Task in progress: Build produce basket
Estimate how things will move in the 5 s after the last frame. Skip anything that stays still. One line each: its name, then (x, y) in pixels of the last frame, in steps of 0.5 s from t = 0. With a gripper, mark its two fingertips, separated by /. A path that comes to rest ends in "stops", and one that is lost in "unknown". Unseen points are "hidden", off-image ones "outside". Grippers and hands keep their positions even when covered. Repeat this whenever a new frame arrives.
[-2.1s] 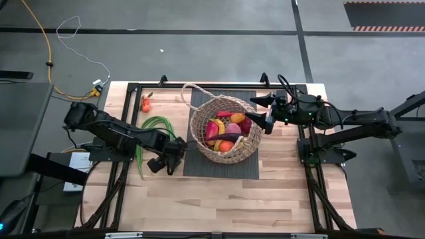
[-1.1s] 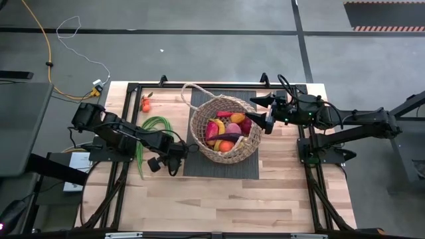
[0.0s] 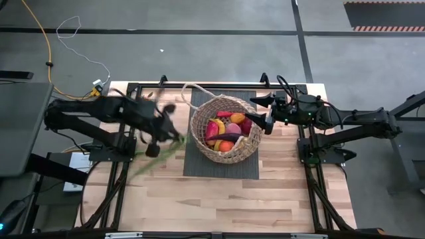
bunch of long green beans: (161, 153) (187, 130) (171, 126) (178, 125) (165, 124) (170, 108) (161, 101) (162, 97) stops
robot's left gripper: (182, 140)/(182, 141) (177, 107)/(177, 108) (172, 98)/(171, 99) (163, 103)/(163, 104) (159, 101)/(159, 102) (154, 87)/(154, 88) (147, 75)/(147, 76) (145, 70)/(145, 71) stops
robot's right gripper: (245, 113)/(249, 100) (247, 111)/(250, 96) (245, 116)/(246, 98) (226, 134)/(227, 114) (190, 147)/(194, 127) (178, 148)/(182, 128) (174, 149)/(179, 130) (167, 154)/(172, 137) (167, 151)/(172, 136) (168, 150)/(170, 142) (168, 147)/(170, 138)

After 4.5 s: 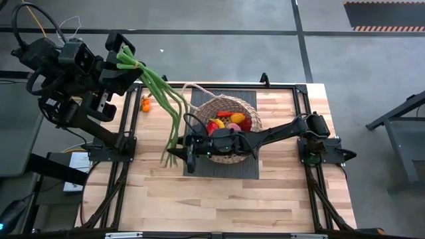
bunch of long green beans: (158, 95) (161, 96) (164, 98) (175, 98) (198, 96) (221, 94) (224, 109) (223, 117) (224, 123) (225, 127) (224, 127)
robot's left gripper: (142, 67)/(142, 68) (144, 69)/(144, 71) (149, 72)/(148, 73) (149, 70)/(148, 71) (166, 66)/(166, 67) (207, 76)/(207, 76) (222, 101)/(222, 101) (221, 113)/(221, 113) (217, 122)/(217, 122) (220, 132)/(220, 132) (220, 133)/(221, 133)
robot's right gripper: (168, 150)/(170, 142) (168, 147)/(170, 138) (168, 147)/(170, 139) (169, 144)/(169, 143) (184, 131)/(184, 131) (213, 108)/(213, 108) (219, 117)/(219, 116) (222, 124)/(222, 124) (223, 124)/(223, 124) stops

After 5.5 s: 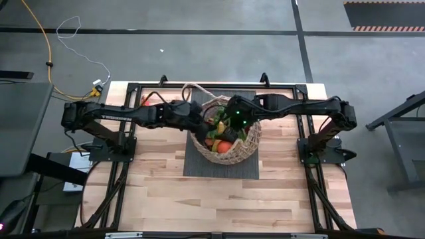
robot's left gripper: (216, 128)/(216, 129) (208, 125)/(208, 126) (206, 127)/(207, 127) (211, 128)/(212, 128) stops
robot's right gripper: (226, 125)/(227, 125) (215, 126)/(215, 126) (213, 134)/(214, 134) (226, 133)/(226, 133) (226, 138)/(226, 138) (226, 137)/(227, 137) (223, 139)/(230, 135) (222, 136)/(232, 131) (218, 139)/(227, 135) (221, 135)/(230, 130) (221, 139)/(228, 130)

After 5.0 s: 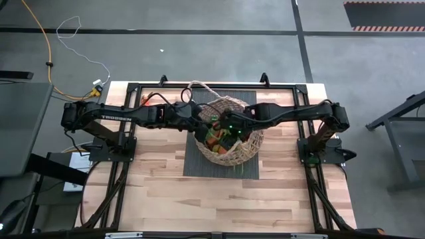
robot's right gripper: (221, 139)/(228, 130) (229, 136)/(234, 124) (222, 126)/(231, 118) (232, 130)/(239, 122) (238, 128)/(244, 119) (241, 117)/(243, 109) (254, 92)/(252, 84) (282, 55)/(272, 46) (267, 113)/(269, 105) (268, 164)/(272, 154) (256, 166)/(262, 158)

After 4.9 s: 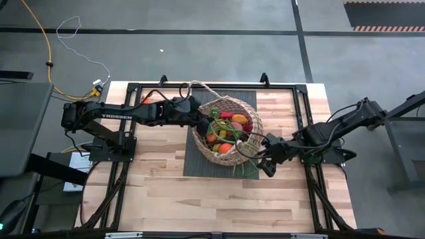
robot's left gripper: (213, 118)/(213, 119) (213, 118)/(213, 118) (213, 118)/(213, 118) (213, 119)/(214, 119) (213, 119)/(213, 119) (213, 118)/(214, 119) (213, 118)/(213, 118) (213, 118)/(213, 118) (213, 119)/(213, 120) (223, 121)/(223, 121) (234, 131)/(235, 131)
robot's right gripper: (257, 166)/(262, 158) (258, 160)/(261, 157) (258, 160)/(258, 160) (260, 114)/(260, 114) (241, 115)/(241, 115) (236, 127)/(236, 127) (233, 128)/(234, 127) (231, 124)/(237, 116) (244, 117)/(251, 107) stops

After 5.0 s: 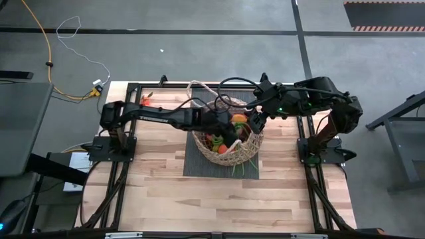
robot's left gripper: (234, 131)/(235, 131) (231, 134)/(232, 135) (229, 128)/(234, 133) (227, 122)/(234, 130) (229, 124)/(236, 130) (216, 98)/(220, 105) (171, 103)/(167, 116) (153, 101)/(150, 115) (160, 102)/(162, 114) (152, 89)/(162, 91) (139, 101)/(148, 98)
robot's right gripper: (245, 114)/(253, 104) (245, 114)/(253, 104) (245, 114)/(252, 104) (245, 114)/(252, 104) (245, 113)/(253, 105) (245, 114)/(252, 104) (247, 122)/(251, 110) (266, 122)/(272, 114) (261, 112)/(264, 100) (261, 99)/(268, 89) (256, 99)/(263, 90)

